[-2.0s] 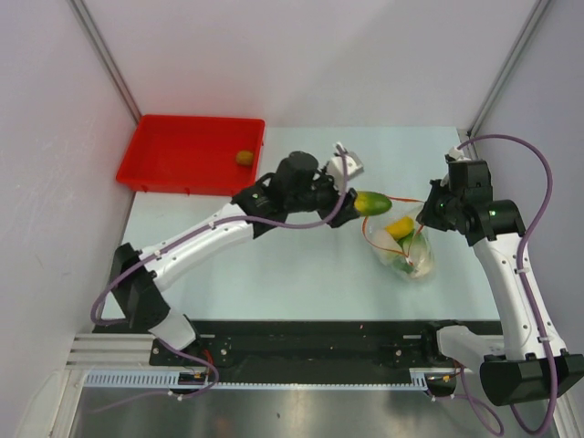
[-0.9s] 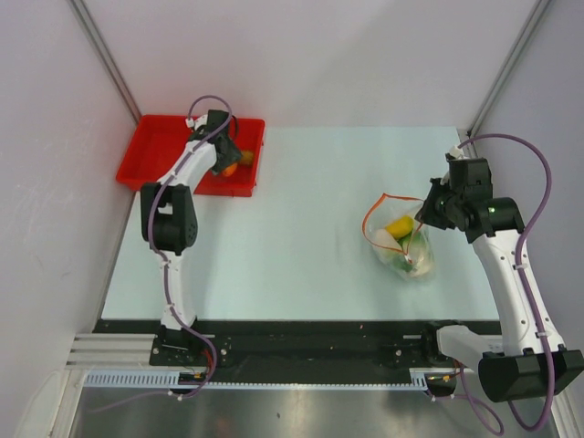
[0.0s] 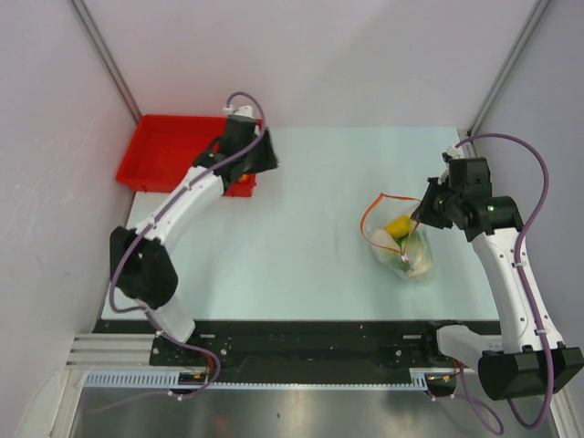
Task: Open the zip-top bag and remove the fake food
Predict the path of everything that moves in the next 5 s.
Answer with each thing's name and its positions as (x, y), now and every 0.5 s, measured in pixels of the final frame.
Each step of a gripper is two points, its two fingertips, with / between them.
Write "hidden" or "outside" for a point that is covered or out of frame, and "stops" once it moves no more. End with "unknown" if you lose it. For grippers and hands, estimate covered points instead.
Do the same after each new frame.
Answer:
clear zip-top bag with orange zipper: (398, 236) (397, 237) (396, 239) (395, 244) (398, 245) (400, 245) stops
white radish with green leaves: (387, 247) (386, 247) (386, 248) (384, 245) (386, 241) (388, 236) (385, 236) (381, 237) (379, 238) (380, 239) (382, 233)
yellow oblong fruit: (397, 227) (397, 227) (401, 228) (398, 225) (400, 226) (406, 230) (413, 236) stops
robot's left gripper: (259, 164)/(277, 160) (381, 209)/(386, 212) (386, 238)/(398, 244) (367, 239)/(393, 253) (370, 248)/(388, 258) (379, 251)/(379, 251) (383, 240)/(383, 240) (377, 220)/(377, 220) (373, 218)/(382, 225) (360, 221)/(373, 230) (364, 236)/(364, 236)
robot's right gripper: (414, 216)/(414, 216) (411, 217)/(411, 217) (410, 218)/(410, 218) (408, 229)/(408, 229) (398, 231)/(398, 231) (399, 231)/(399, 231) stops

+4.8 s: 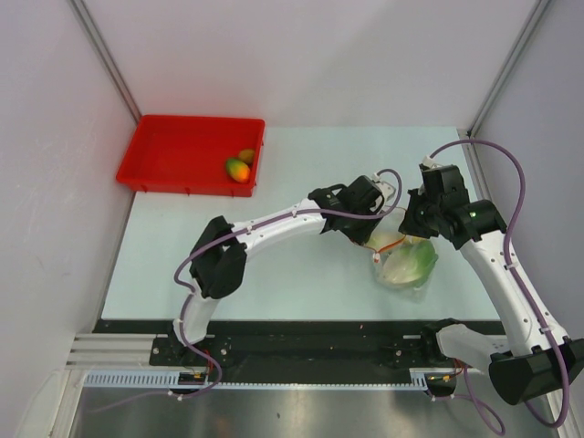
clear zip-top bag with orange zipper: (400, 250) (399, 247) (401, 243) (401, 242) (401, 240) (400, 240) (394, 242) (379, 241) (379, 244) stops
white radish with green leaves: (381, 240) (385, 221) (358, 187) (252, 141) (221, 152) (223, 149) hidden (213, 151) (218, 151) (211, 151) (216, 151)
green and white cabbage: (410, 264) (411, 263) (411, 262) (412, 262) (410, 262) (409, 261) (404, 260) (388, 255) (389, 256) stops
yellow oblong fruit: (414, 239) (416, 238) (407, 237) (406, 237) (407, 237) (408, 235) (404, 235) (375, 235) (374, 234) (377, 232) (379, 232)
robot's left gripper: (359, 234)/(367, 240) (376, 220)/(376, 220) (345, 188)/(345, 188) (244, 149)/(244, 149) (215, 164)/(215, 164) (209, 162)/(221, 154) (281, 167)/(290, 165) (362, 231)/(368, 232) (367, 241)/(381, 244) (367, 253)/(384, 258) (370, 256)/(391, 261)
robot's right gripper: (402, 228)/(402, 228) (402, 227)/(402, 227) (411, 225)/(411, 225) (409, 225)/(409, 225) (402, 223)/(402, 223) (405, 220)/(405, 220) (391, 223)/(391, 223) (378, 221)/(378, 221) (380, 225)/(380, 225) (384, 227)/(384, 227) (387, 227)/(387, 227)

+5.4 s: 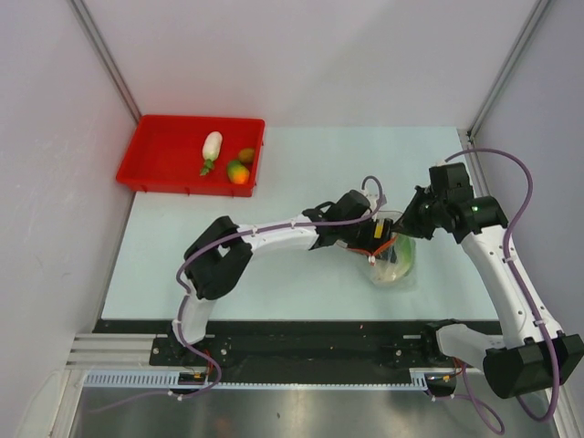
clear zip-top bag with orange zipper: (381, 247) (388, 250) (381, 226) (373, 225) (369, 218) stops
green and white cabbage: (393, 258) (397, 259) (384, 229) (380, 225) (374, 217) (375, 209) (376, 215) (374, 218) (360, 229) (289, 197) (231, 155)
yellow oblong fruit: (381, 232) (388, 234) (386, 203) (380, 201) (373, 193) (375, 193) hidden hidden (383, 223) stops
robot's left gripper: (374, 258)/(396, 262) (389, 264)/(389, 264) (384, 234)/(384, 234) (377, 224)/(377, 224) (373, 222)/(373, 222) (376, 210)/(376, 210) (373, 215)/(373, 215) (368, 219)/(368, 219) (357, 227)/(357, 227) (285, 217)/(285, 217) (228, 162)/(228, 162)
robot's right gripper: (392, 228)/(392, 228) (395, 228)/(395, 228) (387, 235)/(387, 235) (399, 233)/(399, 233) (388, 225)/(388, 225) (379, 232)/(380, 232) (398, 233)/(403, 234) (392, 231)/(400, 232) (396, 228)/(396, 228) stops

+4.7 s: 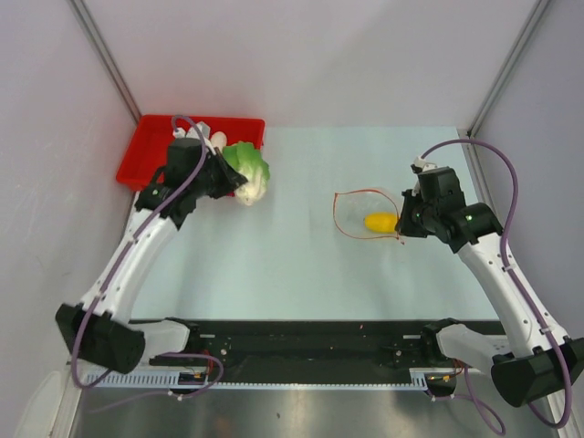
clear zip-top bag with orange zipper: (368, 214) (367, 214) (364, 213) (360, 212) (357, 214) (356, 219) (353, 229) (343, 236) (345, 238) stops
white radish with green leaves: (215, 151) (215, 151) (208, 150) (200, 150) stops
green and white cabbage: (245, 172) (223, 145) (218, 145) (214, 150) stops
yellow oblong fruit: (382, 223) (382, 223) (381, 224) (377, 229) (370, 235) (365, 238) (359, 248) (343, 252) stops
robot's left gripper: (243, 180)/(243, 180) (220, 144)/(220, 144) (204, 155)/(221, 147) (261, 170)/(270, 168) (337, 212)/(339, 212) (350, 223)/(357, 221) (344, 223)/(359, 221) (333, 242)/(352, 242) (336, 242)/(355, 242) (335, 243)/(356, 244) (342, 242)/(352, 244)
robot's right gripper: (398, 227)/(398, 227) (398, 227)/(398, 227) (387, 225)/(387, 225) (370, 222)/(370, 222) (358, 225)/(358, 225) (358, 226)/(358, 226) (347, 216)/(347, 216) (355, 231)/(355, 231) (359, 236)/(359, 236) (363, 234)/(363, 234) (369, 241)/(369, 241)

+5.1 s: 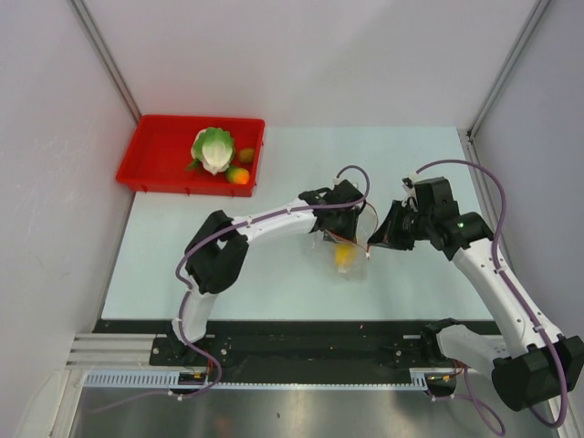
clear zip-top bag with orange zipper: (347, 239) (357, 226) (351, 227) (345, 228) (349, 220) (366, 213) (384, 217) (397, 214) (409, 214) (421, 228) (403, 237)
yellow oblong fruit: (344, 254) (359, 234) (349, 230) (339, 225) (343, 234) (321, 227) (250, 177) (189, 159) (186, 172) stops
robot's left gripper: (343, 242)/(353, 244) (357, 221)/(370, 219) (342, 214)/(354, 210) (328, 218)/(339, 210) (339, 223)/(346, 213) (329, 240)/(339, 235) (236, 173)/(245, 165) (178, 158)/(184, 148) (172, 166)/(185, 150) (231, 156)/(251, 146) (267, 212)/(291, 212)
robot's right gripper: (370, 241)/(370, 241) (371, 242)/(371, 242) (373, 247)/(373, 247) (374, 245)/(374, 245) (371, 246)/(371, 246) (386, 230)/(386, 230) (402, 234)/(402, 234) (410, 229)/(410, 229) (428, 232)/(428, 232) (416, 229)/(423, 232) (379, 223)/(408, 234)

